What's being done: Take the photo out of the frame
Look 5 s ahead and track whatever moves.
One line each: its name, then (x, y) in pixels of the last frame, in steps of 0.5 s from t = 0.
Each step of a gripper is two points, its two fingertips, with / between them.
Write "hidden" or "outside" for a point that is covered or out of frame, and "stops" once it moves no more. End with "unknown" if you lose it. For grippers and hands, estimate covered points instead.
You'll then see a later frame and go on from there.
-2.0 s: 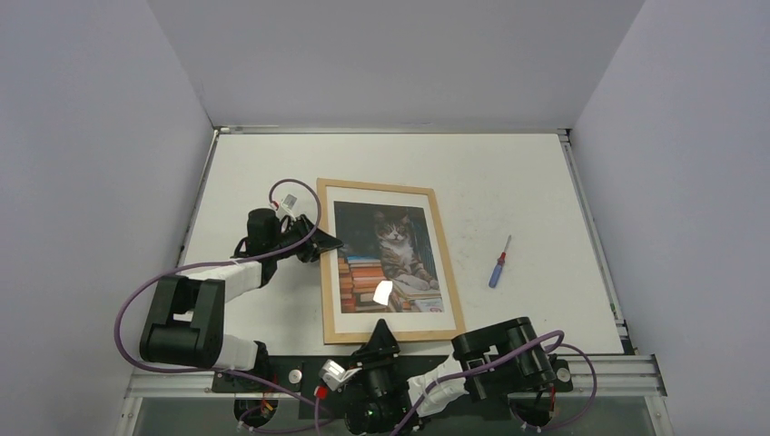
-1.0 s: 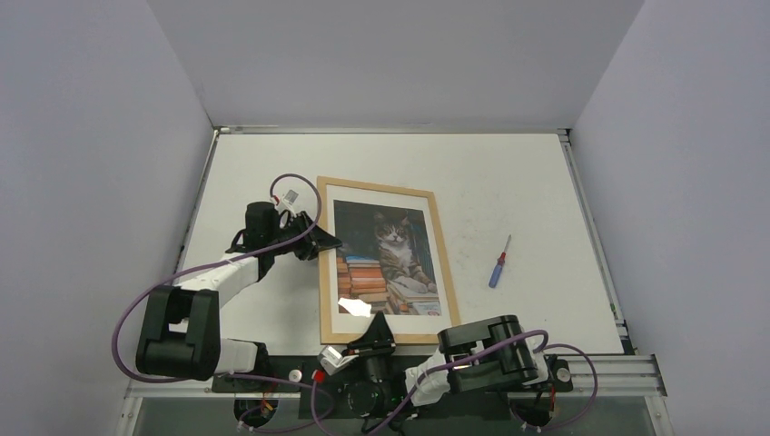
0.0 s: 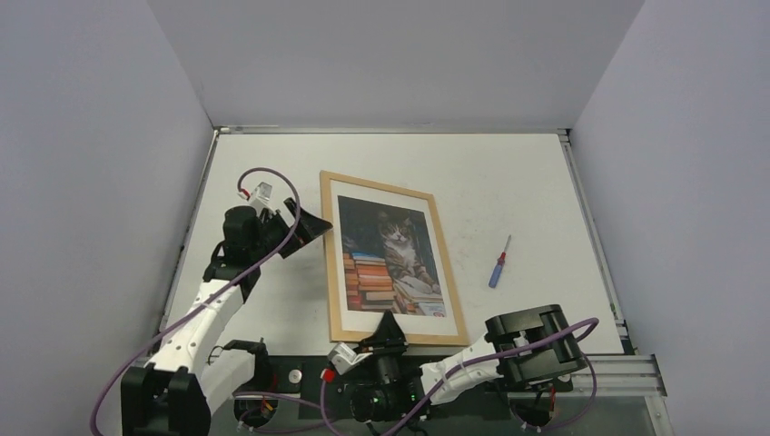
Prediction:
wooden picture frame with cat photo: (389, 258) (404, 236) (411, 208) (407, 221) (402, 234) (395, 241) (388, 245) (380, 252) (376, 262) stops
robot's left gripper: (309, 236)/(329, 223) (275, 244)/(299, 225) (288, 245)/(311, 227) (305, 247)/(325, 231) (314, 253)/(333, 238) (309, 260)/(330, 244) (306, 260)/(328, 243) (296, 269)/(321, 251) (303, 270)/(325, 253) (307, 267)/(327, 252) (311, 266)/(331, 252)
robot's right gripper: (382, 313)/(386, 310) (396, 288)/(403, 285) (411, 273)/(419, 271) (418, 269)/(425, 269) (415, 278)/(419, 280) (413, 284)/(416, 287) (405, 291)/(408, 295) (401, 298)/(406, 304) (394, 312)/(405, 320) (397, 337)/(417, 340) (433, 262)/(465, 273)

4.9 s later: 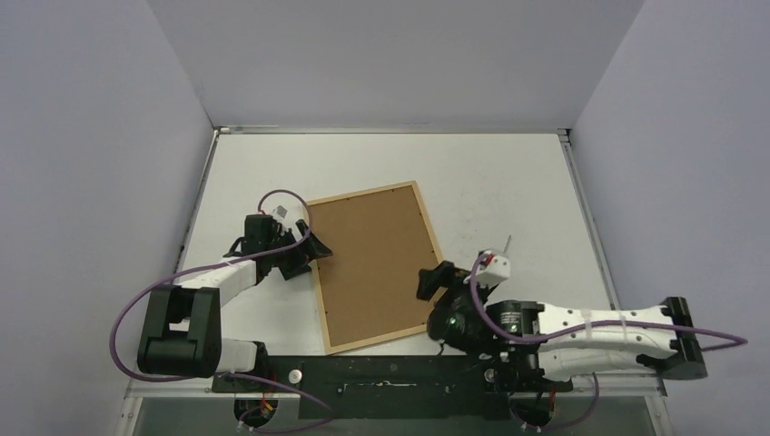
wooden picture frame with cat photo: (380, 265) (385, 263) (393, 261) (397, 261) stops
blue and red screwdriver: (499, 263) hidden (499, 263) hidden hidden hidden (499, 263) (498, 260) (496, 256) (495, 253) (438, 255)
robot's left gripper: (310, 266)/(330, 251) (316, 265)/(336, 252) (327, 257)/(346, 246) (337, 254)/(357, 244) (326, 259)/(351, 247) (295, 248)/(317, 231) (287, 243)/(313, 228) (270, 251)/(295, 233) (271, 252)/(295, 234) (275, 249)/(298, 232) (300, 233)/(313, 223)
robot's right gripper: (422, 271)/(454, 280) (441, 277)/(468, 285) (439, 277)/(465, 286) (449, 289)/(473, 300) (473, 268)/(503, 281) (483, 268)/(520, 279) (485, 268)/(515, 281) (485, 272)/(510, 282) (489, 270)/(503, 275) (492, 269)/(499, 272) (435, 254)/(440, 254)

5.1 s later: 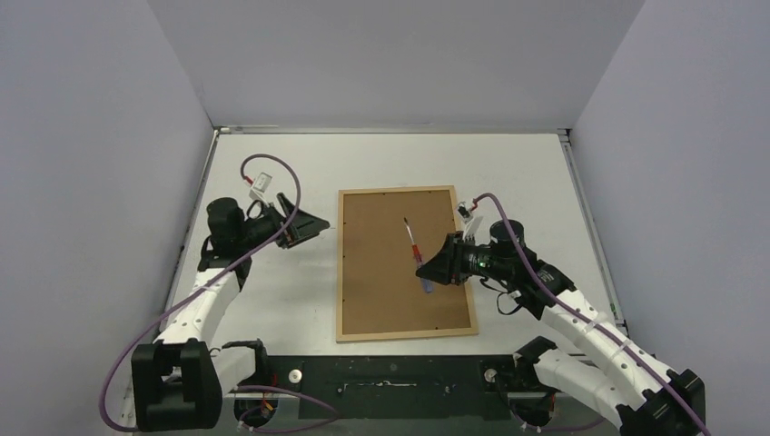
blue and red screwdriver: (417, 257) (397, 280) (390, 296) (386, 295) (386, 295) (389, 288) (392, 271) (393, 263) (393, 257) stops
robot's left gripper: (319, 230)/(328, 222) (360, 236)/(363, 240) (374, 249)/(379, 254) (374, 265)/(379, 268) (376, 269)/(379, 271) (380, 267)/(380, 267) (370, 257)/(370, 257) (365, 243)/(365, 243) stops
robot's right gripper: (418, 271)/(422, 269) (400, 298)/(402, 295) (395, 311)/(398, 307) (393, 310)/(397, 306) (393, 310)/(397, 305) (392, 308)/(400, 300) (412, 268)/(426, 267) (404, 265)/(410, 260) (398, 266)/(402, 258) (398, 264)/(400, 258) (396, 258)/(397, 255)

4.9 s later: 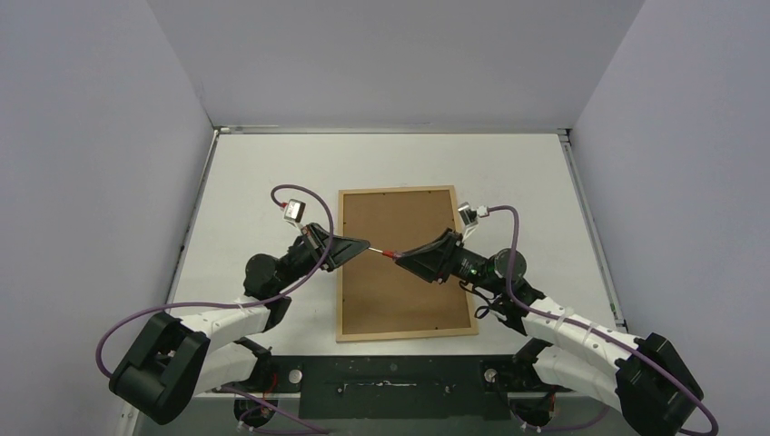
blue and red screwdriver: (392, 255) (392, 254) (393, 255) (396, 257) (399, 271) (399, 280) (394, 284) (390, 284) (377, 283) (378, 287) (377, 290)
robot's left gripper: (368, 241)/(368, 241) (368, 240)/(368, 240) (369, 242)/(368, 242) (350, 248)/(355, 243) (329, 270)/(343, 258) (313, 273)/(336, 262) (313, 281)/(335, 268) (321, 284)/(343, 273) (330, 286)/(346, 280) (333, 283)/(346, 279) (339, 280)/(344, 279)
robot's right gripper: (396, 259)/(398, 256) (395, 257)/(397, 255) (396, 257)/(398, 255) (402, 257)/(405, 255) (402, 275)/(407, 270) (400, 284)/(406, 281) (395, 282)/(400, 280) (389, 285)/(395, 284) (377, 283)/(382, 282) (378, 285)/(383, 285) (378, 288)/(383, 288)

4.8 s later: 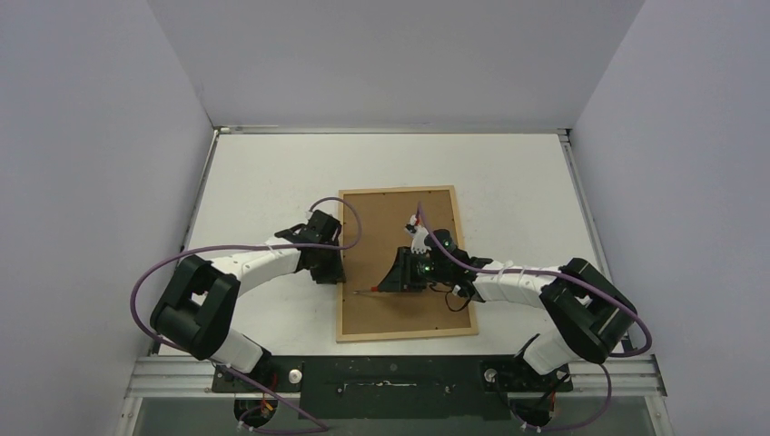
robot's right gripper: (379, 288)/(384, 288) (377, 292)/(382, 293) (376, 294)/(381, 294) (375, 294)/(380, 295) (374, 296)/(379, 296) (374, 295)/(378, 296) (372, 293)/(377, 295) (364, 291)/(370, 291) (358, 292)/(366, 290) (349, 290)/(357, 287) (347, 292)/(356, 290)

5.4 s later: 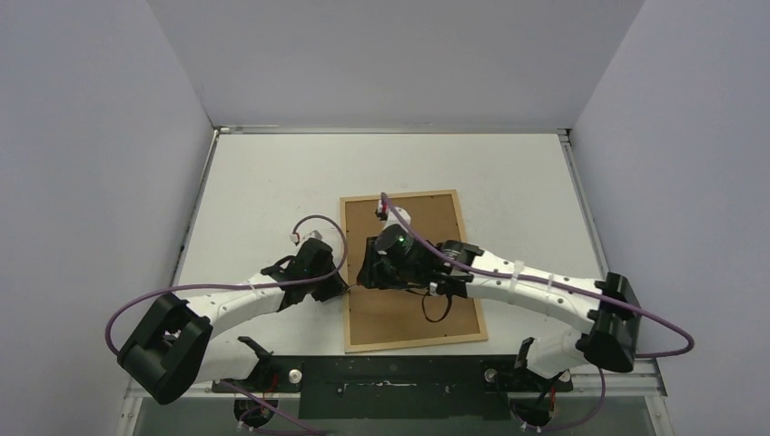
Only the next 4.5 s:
blue and red screwdriver: (369, 279) (381, 296) (378, 303) (377, 307) (374, 306) (372, 305) hidden hidden (387, 283) (402, 284)
robot's right gripper: (360, 278)/(369, 277) (387, 293)/(395, 294) (374, 299)/(380, 300) (376, 302)/(382, 304) (373, 301)/(380, 302) (368, 303)/(375, 303) (355, 308)/(364, 305) (348, 310)/(356, 306) (353, 286)/(362, 284) (398, 279)/(406, 280)

